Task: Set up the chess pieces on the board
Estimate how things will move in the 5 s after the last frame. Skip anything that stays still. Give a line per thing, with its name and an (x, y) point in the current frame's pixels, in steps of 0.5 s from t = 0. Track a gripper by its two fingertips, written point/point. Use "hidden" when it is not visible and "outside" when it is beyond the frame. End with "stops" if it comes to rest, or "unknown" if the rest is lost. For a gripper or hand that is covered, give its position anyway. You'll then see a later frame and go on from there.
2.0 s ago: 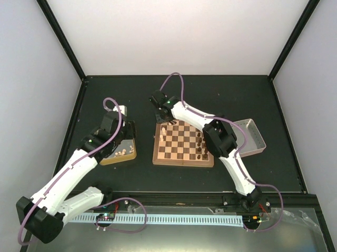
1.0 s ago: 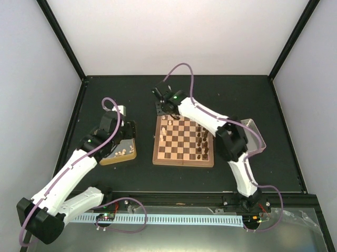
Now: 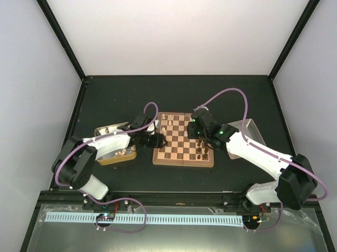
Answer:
white chess pawn: hidden hidden hidden hidden hidden hidden hidden hidden hidden (158, 134) (167, 135)
robot's left gripper: (157, 143)/(167, 144) (161, 139)/(166, 139) (160, 138)/(166, 138) (150, 130)/(161, 131) (118, 140)/(127, 137) (116, 143)/(125, 139) (119, 141)/(125, 139) (119, 142)/(124, 140) (124, 137)/(129, 135) (149, 138)/(153, 138) (170, 139)/(172, 140)
robot's right gripper: (187, 127)/(195, 128) (189, 128)/(197, 128) (189, 128)/(197, 128) (189, 126)/(197, 127) (187, 128)/(195, 128) (187, 129)/(195, 128) (189, 130)/(196, 130) (188, 131)/(195, 131) (179, 130)/(186, 130) (172, 129)/(181, 130) (174, 127)/(181, 129)

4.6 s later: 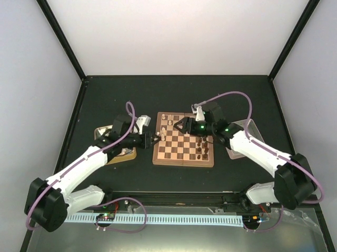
white chess pawn: (158, 134) (170, 136) (169, 137) (159, 137) (149, 137) (145, 139) (145, 139) (146, 140) (155, 140) (168, 140) (170, 138)
robot's left gripper: (156, 138)/(160, 139) (172, 138)/(174, 140) (174, 138)/(176, 141) (168, 135)/(171, 137) (149, 135)/(153, 135) (145, 137)/(149, 137) (145, 137)/(149, 137) (145, 138)/(150, 138) (153, 142)/(157, 142) (168, 139)/(170, 137) (172, 137)/(173, 135)
robot's right gripper: (174, 126)/(183, 128) (173, 129)/(179, 130) (175, 133)/(176, 134) (185, 126)/(186, 126) (176, 127)/(177, 126) (169, 127)/(171, 127) (169, 127)/(171, 126) (167, 126)/(172, 124) (173, 124)/(182, 122) (174, 146)/(180, 139) (171, 142)/(176, 134)

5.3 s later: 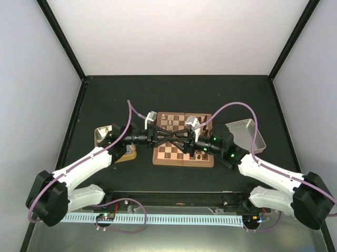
white chess pawn: (171, 138) (171, 138) (176, 132) hidden hidden hidden hidden (170, 133) stops
robot's left gripper: (172, 138)/(173, 136) (171, 139)/(173, 136) (157, 137)/(162, 132) (131, 133)/(141, 129) (129, 134)/(140, 131) (129, 134)/(141, 131) (129, 134)/(141, 131) (129, 135)/(140, 132) (129, 135)/(141, 132) (130, 135)/(141, 132) (116, 142)/(130, 136)
robot's right gripper: (170, 140)/(173, 134) (168, 139)/(169, 138) (175, 132)/(176, 131) (172, 133)/(173, 132) (169, 134)/(171, 133) (168, 133)/(172, 132) (168, 128)/(174, 127) (175, 132)/(176, 132) (172, 130)/(173, 130) (173, 130)/(174, 130) (183, 127)/(187, 127)

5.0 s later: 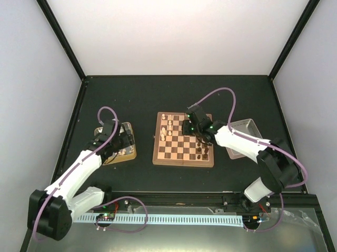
white chess bishop: hidden hidden (103, 149) (102, 149) (103, 149) hidden (132, 130) (158, 133) (167, 134) (168, 134) (172, 128)
robot's left gripper: (118, 141)/(132, 136) (102, 143)/(109, 137) (100, 142)/(105, 136) (99, 142)/(103, 136) (100, 140)/(102, 138) (108, 142)/(110, 140) (131, 135)/(133, 134) (157, 137)/(158, 137) (166, 138)/(166, 138) (167, 138)/(167, 138) (165, 129)/(169, 132)
robot's right gripper: (183, 126)/(187, 126) (184, 131)/(187, 131) (184, 132)/(187, 131) (184, 132)/(187, 131) (184, 131)/(188, 130) (185, 131)/(189, 131) (179, 130)/(185, 130) (171, 123)/(178, 125) (164, 128)/(169, 129) (165, 130)/(167, 131) (171, 121)/(171, 122)

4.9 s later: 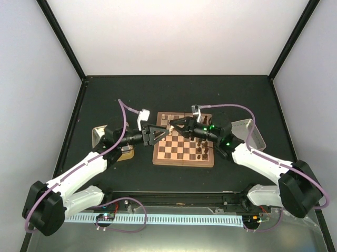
white chess bishop: (171, 129) (175, 122) (174, 122) (174, 122) (173, 125) hidden hidden hidden hidden hidden hidden
robot's left gripper: (166, 130)/(169, 132) (160, 126)/(165, 128) (167, 127)/(172, 130) (169, 124)/(172, 126) (171, 126)/(172, 126) (169, 139)/(170, 140) (164, 152)/(166, 153) (160, 152)/(167, 154) (161, 151)/(169, 154) (164, 152)/(168, 153) (165, 153)/(167, 154)
robot's right gripper: (170, 122)/(171, 124) (177, 115)/(177, 118) (176, 116)/(176, 119) (174, 118)/(174, 121) (175, 120)/(176, 127) (202, 124)/(210, 131) (217, 129)/(228, 135) stops

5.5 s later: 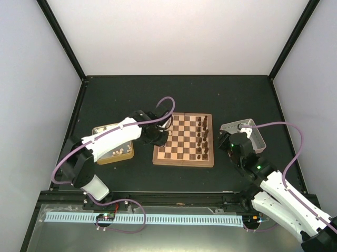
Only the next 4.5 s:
robot's left gripper: (159, 142)/(161, 142) (157, 120)/(159, 121) (160, 120)/(162, 121) (161, 118)/(163, 119) (164, 122)/(165, 122) (162, 125)/(164, 125) (163, 126)/(166, 127) (162, 126)/(167, 127) (157, 121)/(166, 123) (115, 123)/(124, 121)
robot's right gripper: (218, 131)/(230, 136) (222, 132)/(234, 137) (223, 132)/(236, 137) (223, 132)/(235, 137) (224, 132)/(236, 137) (224, 132)/(237, 137) (225, 132)/(237, 137) (225, 132)/(237, 137) (224, 132)/(237, 137) (218, 133)/(230, 137)

